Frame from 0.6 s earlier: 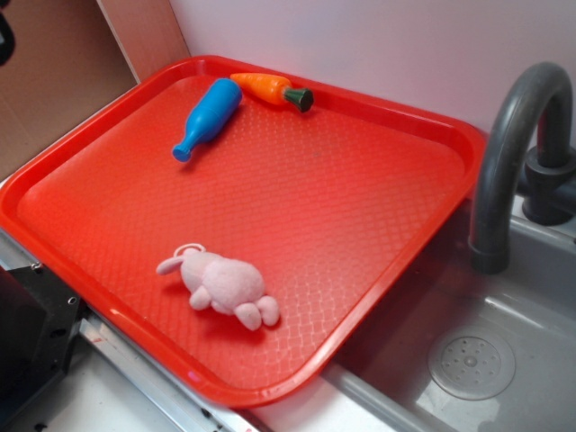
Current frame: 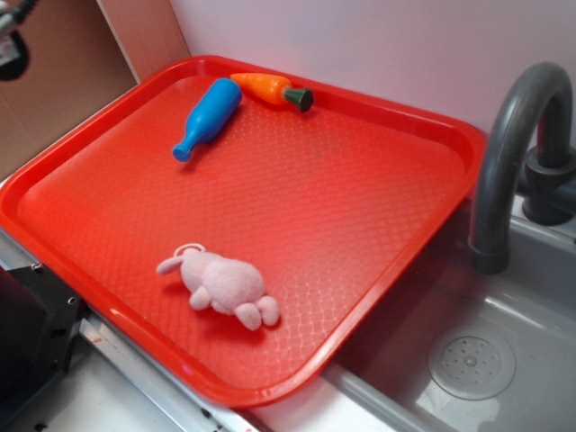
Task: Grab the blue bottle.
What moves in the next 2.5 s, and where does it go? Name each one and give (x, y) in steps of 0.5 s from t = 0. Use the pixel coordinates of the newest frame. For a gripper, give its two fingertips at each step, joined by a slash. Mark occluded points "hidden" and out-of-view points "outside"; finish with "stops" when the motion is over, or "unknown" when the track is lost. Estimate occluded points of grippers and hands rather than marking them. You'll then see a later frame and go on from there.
robot's right gripper: outside/(17, 55) (11, 47)/(71, 59) (85, 58)/(144, 68) (126, 77)/(184, 81) (176, 104)/(229, 103) (202, 113)/(251, 110)

